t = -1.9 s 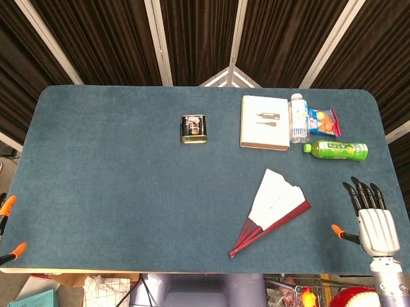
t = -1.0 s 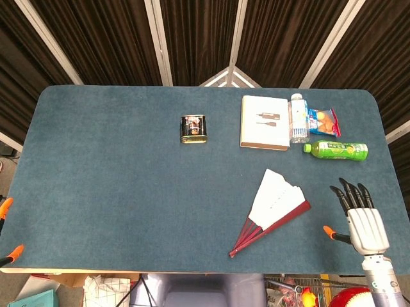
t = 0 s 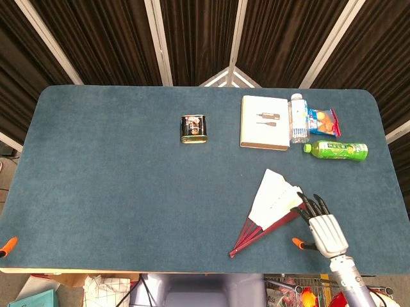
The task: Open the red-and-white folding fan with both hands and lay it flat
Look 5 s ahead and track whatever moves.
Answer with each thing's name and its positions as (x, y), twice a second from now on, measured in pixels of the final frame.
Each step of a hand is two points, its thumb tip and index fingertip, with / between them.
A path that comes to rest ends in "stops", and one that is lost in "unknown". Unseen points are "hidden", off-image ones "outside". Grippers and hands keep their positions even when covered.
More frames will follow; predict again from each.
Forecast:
red-and-white folding fan: (273, 207) (273, 207) (273, 207) (272, 206) (273, 206) (274, 206) (279, 205) (280, 198) (266, 183) (220, 166) (191, 175)
left hand: (17, 237)/(0, 194) (19, 238)/(4, 193) (21, 239)/(6, 193) (21, 240)/(7, 194) (22, 240)/(8, 195) (22, 241)/(9, 195) (22, 241)/(8, 195) (24, 239)/(11, 193) (29, 234)/(18, 189) (42, 226)/(31, 181) (52, 212)/(38, 167)
right hand: (293, 239)/(291, 209) (287, 237)/(285, 214) (280, 234)/(279, 218) (276, 229)/(275, 218) (275, 227)/(275, 219) (275, 227)/(276, 221) (276, 223)/(277, 217) (274, 211)/(276, 205) (261, 194)/(264, 189) (217, 177)/(219, 170) (190, 183)/(192, 177)

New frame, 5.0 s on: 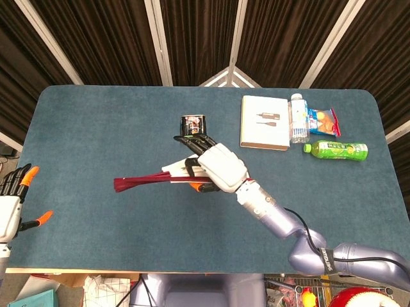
red-and-white folding fan: (191, 175) (171, 191) (149, 204) (141, 209) (138, 211) (141, 206) (147, 195) (156, 173) (164, 157) (181, 159) (209, 162)
left hand: (52, 212)/(38, 167) (80, 202)/(68, 158) (113, 203)/(105, 160) (126, 205)/(137, 175) (133, 201)/(149, 174) (129, 199)/(137, 183) (120, 193)/(120, 185) (100, 183)/(94, 177) (83, 179)/(78, 172) (87, 179)/(84, 170) (95, 178)/(97, 149)
right hand: (190, 183)/(192, 177) (171, 198)/(174, 192) (152, 212)/(156, 206) (145, 217)/(149, 210) (143, 221)/(147, 214) (149, 217)/(152, 210) (162, 207)/(165, 200) (191, 186)/(194, 178) (220, 171)/(223, 164) (238, 171)/(240, 164) (258, 175)/(244, 140)

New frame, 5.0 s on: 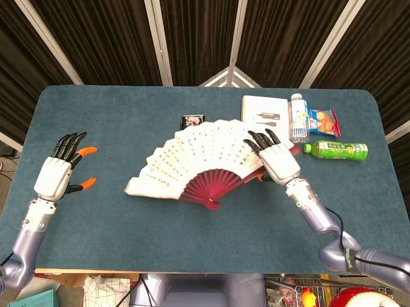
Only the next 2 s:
red-and-white folding fan: (209, 162) (231, 157) (231, 161) stops
left hand: (95, 178)/(97, 149) (94, 183)/(96, 153) (86, 196)/(86, 165) (65, 210)/(58, 175) (41, 218)/(25, 179)
right hand: (258, 175)/(244, 140) (286, 164)/(270, 128) (296, 155)/(282, 115) (303, 168)/(299, 128) (305, 197)/(313, 159)

